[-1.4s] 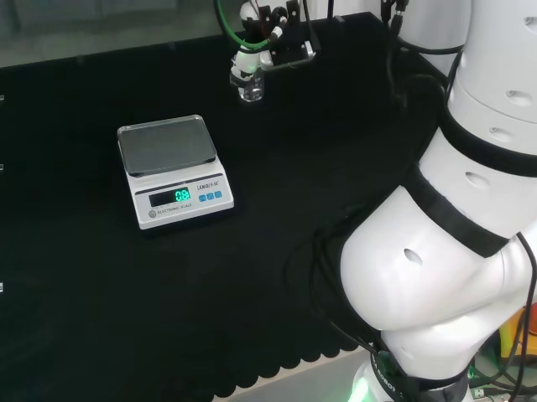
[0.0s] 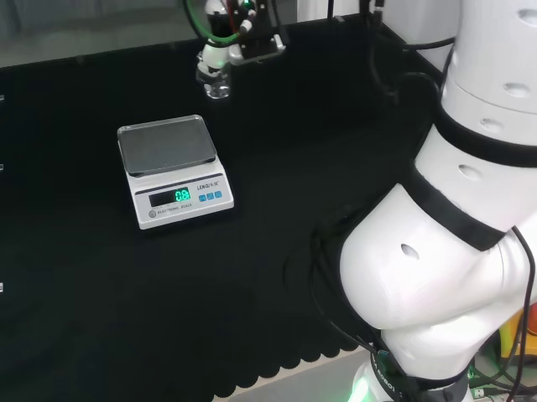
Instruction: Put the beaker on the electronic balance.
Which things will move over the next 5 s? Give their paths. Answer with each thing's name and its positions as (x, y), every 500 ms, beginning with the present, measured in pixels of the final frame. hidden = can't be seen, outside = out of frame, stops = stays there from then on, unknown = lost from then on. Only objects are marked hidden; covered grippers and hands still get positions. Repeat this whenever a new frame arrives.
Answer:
clear glass beaker: (216, 80) (183, 86) (155, 94) (146, 109) (146, 122) (154, 125) (166, 127) (170, 126) (169, 126) stops
robot's hand: (214, 69) (181, 69) (151, 82) (142, 101) (143, 116) (150, 118) (162, 123) (168, 122) (168, 122) (158, 124) (163, 128)

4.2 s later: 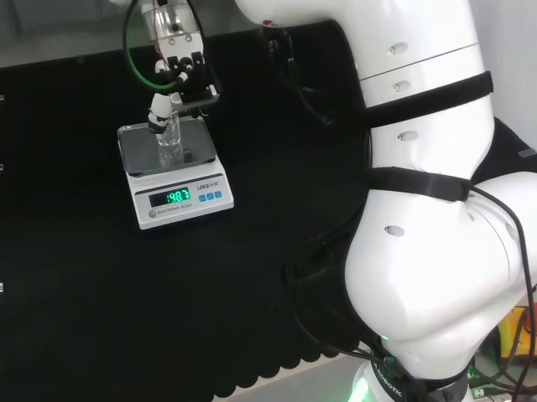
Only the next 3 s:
robot's hand: (164, 122) (160, 128) (164, 126) (159, 123) (153, 115) (161, 94) (192, 90)

